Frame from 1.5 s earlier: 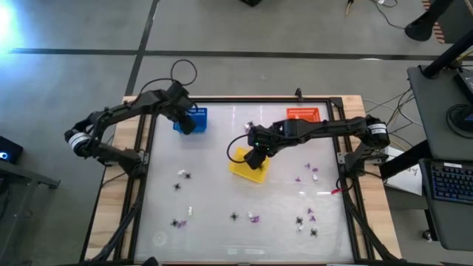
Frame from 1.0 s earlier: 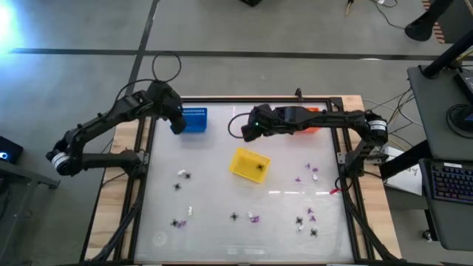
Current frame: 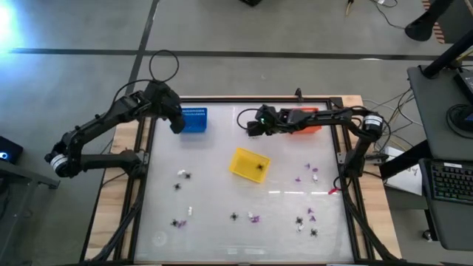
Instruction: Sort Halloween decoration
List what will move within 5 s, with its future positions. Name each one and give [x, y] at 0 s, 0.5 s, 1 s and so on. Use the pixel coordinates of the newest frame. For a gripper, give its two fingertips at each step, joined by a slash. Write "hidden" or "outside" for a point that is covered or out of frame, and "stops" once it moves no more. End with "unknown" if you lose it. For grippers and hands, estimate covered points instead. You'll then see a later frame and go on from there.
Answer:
white ghost decoration: [254, 134] hidden hidden hidden [271, 124] [284, 120] [290, 118] [294, 118] stops
robot's right gripper: [255, 129]/[260, 129] [253, 134]/[259, 132] [254, 136]/[259, 135] [257, 134]/[258, 133] [273, 122]/[273, 122] [292, 118]/[292, 118] [295, 120]/[295, 120] [293, 115]/[293, 115] [283, 132]/[287, 130] [286, 162]/[291, 159] [292, 198]/[298, 195]

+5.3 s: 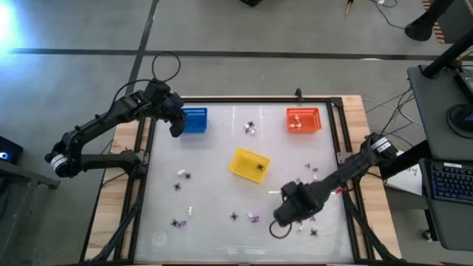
robot's left gripper: [187, 115]/[190, 121] [186, 116]/[189, 122] [185, 119]/[187, 124] [184, 120]/[187, 125] [184, 120]/[187, 125] [185, 120]/[187, 126] [193, 126]/[194, 131] [199, 128]/[200, 133] [203, 116]/[203, 121] [197, 113]/[197, 119] [194, 116]/[195, 122]
robot's right gripper: [293, 213]/[300, 209] [297, 223]/[303, 220] [299, 223]/[305, 220] [296, 223]/[300, 221] [295, 222]/[295, 222] [266, 197]/[266, 197] [239, 156]/[239, 156] [235, 142]/[235, 142] [246, 158]/[246, 158] [248, 168]/[248, 168] [246, 168]/[249, 166]

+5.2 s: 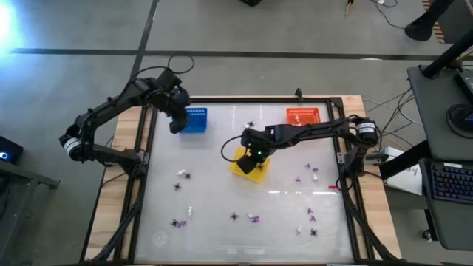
robot's left gripper: [188, 117]/[189, 123] [178, 135]/[179, 140] [177, 157]/[180, 161] [178, 178]/[183, 182] [176, 197]/[183, 200] [184, 213]/[191, 215] [187, 215]/[193, 217] [189, 217]/[192, 218] [194, 214]/[194, 214] [205, 192]/[205, 192] [209, 170]/[209, 170]
robot's right gripper: [245, 167]/[249, 164] [246, 155]/[250, 151] [260, 141]/[264, 137] [264, 137]/[268, 132] [264, 137]/[268, 132] [265, 138]/[268, 132] [266, 138]/[269, 133] [267, 139]/[270, 134] [267, 139]/[270, 134] [263, 148]/[263, 142] [244, 147]/[244, 142]

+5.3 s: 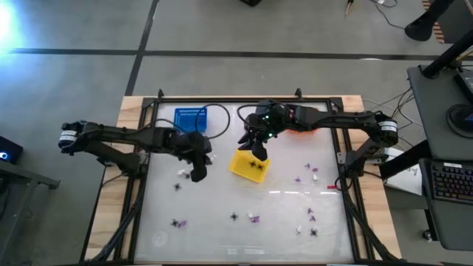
white ghost decoration: [213, 157] [213, 156] [214, 155] [215, 152] [217, 149] [219, 147] [219, 145] hidden hidden hidden hidden
robot's left gripper: [212, 162]/[212, 162] [213, 159]/[213, 159] [213, 157]/[213, 157] [216, 156]/[216, 156] [219, 150]/[219, 150] [219, 149]/[219, 149] [219, 147]/[219, 147] [217, 145]/[217, 148] [207, 140]/[208, 144] [204, 135]/[204, 140] [201, 129]/[202, 133]
robot's right gripper: [238, 150]/[238, 145] [223, 153]/[224, 149] [219, 152]/[219, 147] [219, 150]/[219, 146] [218, 149]/[219, 145] [218, 145]/[218, 145] [218, 143]/[218, 142] [219, 139]/[219, 139] [235, 127]/[235, 127] [256, 125]/[256, 125] [273, 116]/[274, 116]

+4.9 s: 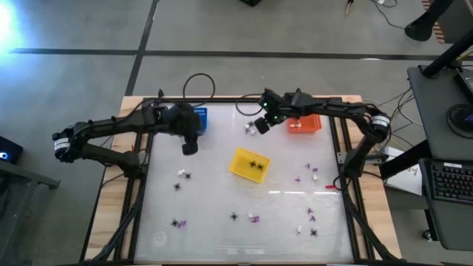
robot's left gripper: [202, 130]/[202, 134] [200, 127]/[201, 131] [199, 125]/[200, 128] [198, 123]/[200, 127] [197, 124]/[199, 127] [193, 124]/[195, 130] [188, 128]/[190, 133] stops
robot's right gripper: [268, 119]/[268, 119] [291, 114]/[291, 114] [299, 118]/[299, 118] [302, 121]/[302, 121] [301, 119]/[304, 117] [292, 120]/[296, 118] [289, 137]/[293, 136] [295, 158]/[298, 155] [313, 176]/[317, 173] [316, 177]/[320, 175] [314, 171]/[319, 170]

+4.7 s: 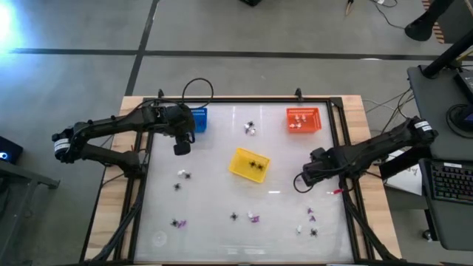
robot's left gripper: [190, 130]/[191, 135] [190, 130]/[191, 135] [190, 130]/[191, 135] [190, 130]/[191, 135] [189, 131]/[190, 136] [189, 131]/[190, 136] [186, 131]/[187, 136] [184, 129]/[186, 134] [177, 128]/[179, 133] [173, 123]/[175, 128] [172, 123]/[175, 128]
robot's right gripper: [317, 175]/[321, 174] [314, 170]/[319, 169] [314, 170]/[319, 169] [317, 169]/[318, 169] [316, 168]/[316, 168] [309, 167]/[309, 167] [287, 153]/[287, 153] [267, 137]/[267, 137] [246, 127]/[246, 127] [227, 124]/[227, 124] [210, 123]/[210, 123]

